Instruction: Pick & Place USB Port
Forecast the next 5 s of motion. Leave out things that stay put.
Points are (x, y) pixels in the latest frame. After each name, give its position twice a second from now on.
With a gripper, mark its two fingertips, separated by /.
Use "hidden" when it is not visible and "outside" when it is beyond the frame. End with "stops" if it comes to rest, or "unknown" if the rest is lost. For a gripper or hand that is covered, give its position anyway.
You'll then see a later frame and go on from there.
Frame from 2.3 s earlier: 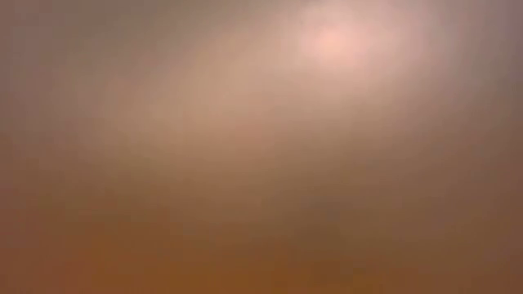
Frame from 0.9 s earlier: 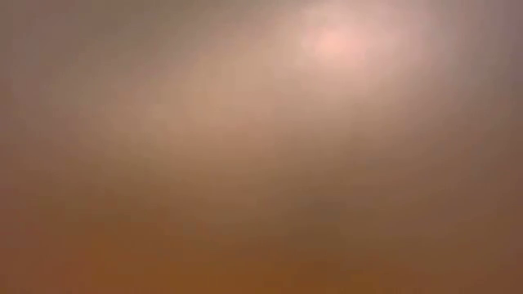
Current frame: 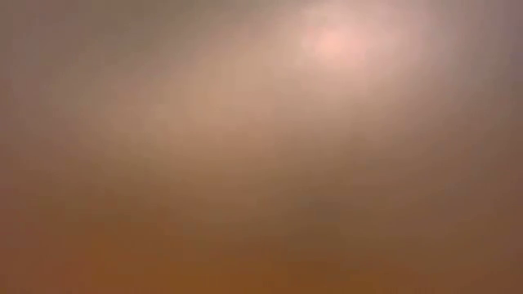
robot's right gripper: outside (1, 33)/(1, 33) (1, 33)/(1, 33) (2, 36)/(2, 36) (10, 45)/(10, 45) stops

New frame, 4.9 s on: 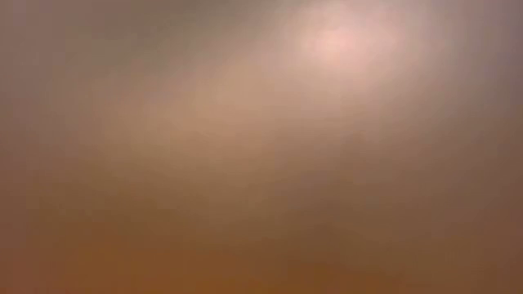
robot's left gripper: outside outside outside outside outside outside outside outside outside (105, 66)/(105, 65) (121, 115)/(121, 115)
robot's right gripper: (11, 47)/(11, 47) (11, 46)/(11, 46) (11, 47)/(11, 47) (11, 47)/(11, 47) (12, 48)/(12, 48) (13, 49)/(13, 49) (13, 49)/(13, 49) (42, 58)/(42, 58) (202, 30)/(202, 30) (282, 24)/(282, 24) (295, 22)/(295, 22)

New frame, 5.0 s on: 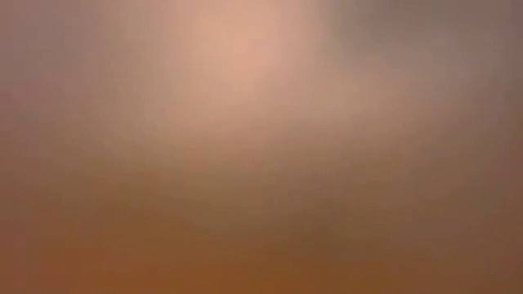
robot's left gripper: (121, 115)/(121, 115) (84, 156)/(75, 147) (91, 180)/(76, 181) (82, 201)/(72, 205) (103, 157)/(103, 157) (149, 36)/(149, 36) outside outside outside outside outside
robot's right gripper: (295, 22)/(295, 22) (304, 48)/(304, 48) (304, 47)/(304, 47) (304, 45)/(304, 45) (302, 38)/(302, 38) (299, 22)/(300, 29) (255, 5)/(259, 24) outside/(198, 4) outside outside outside

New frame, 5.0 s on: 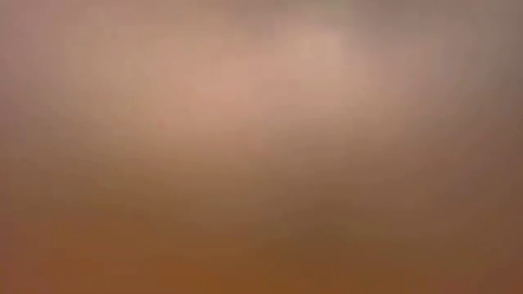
robot's left gripper: outside outside outside outside (154, 16)/outside (147, 29)/(136, 10) (146, 22)/(133, 4) stops
robot's right gripper: outside outside outside (197, 38)/(197, 39) outside (255, 45)/(256, 47) (265, 104)/(265, 106) (288, 65)/(289, 68) (295, 39)/(301, 82) (255, 22)/(262, 78) (233, 15)/(235, 23)

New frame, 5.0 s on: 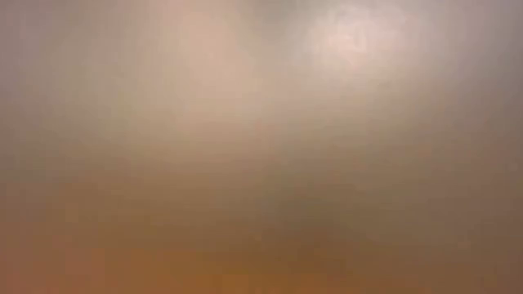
robot's left gripper: (146, 24)/(134, 6) (145, 28)/(132, 11) (145, 28)/(132, 11) (145, 30)/(132, 13) (145, 30)/(132, 14) (146, 31)/(134, 15) stops
robot's right gripper: (233, 15)/(235, 23) (342, 36)/(343, 39) (498, 118)/(498, 120) outside (509, 152)/(509, 152) (410, 142)/(412, 142) (407, 166)/(412, 162) (426, 194)/(428, 188) (430, 194)/(431, 193) (378, 134)/(378, 135) (317, 25)/(317, 26)

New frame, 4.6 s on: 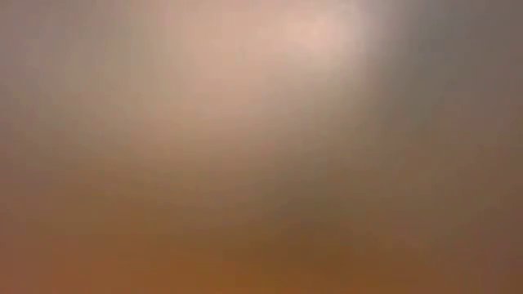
robot's left gripper: (146, 32)/(134, 17) (145, 34)/(133, 19) (144, 38)/(132, 24) (143, 39)/(131, 24) (143, 39)/(131, 25) (143, 39)/(131, 25) (142, 41)/(130, 27) stops
robot's right gripper: (363, 108)/(363, 108) (299, 9)/(299, 11) (265, 57)/(265, 59) (279, 121)/(279, 123) (291, 137)/(291, 142) (280, 116)/(279, 130) (304, 120)/(303, 126) (306, 150)/(306, 150) (291, 131)/(291, 131) (360, 39)/(360, 39) (500, 65)/(500, 65)

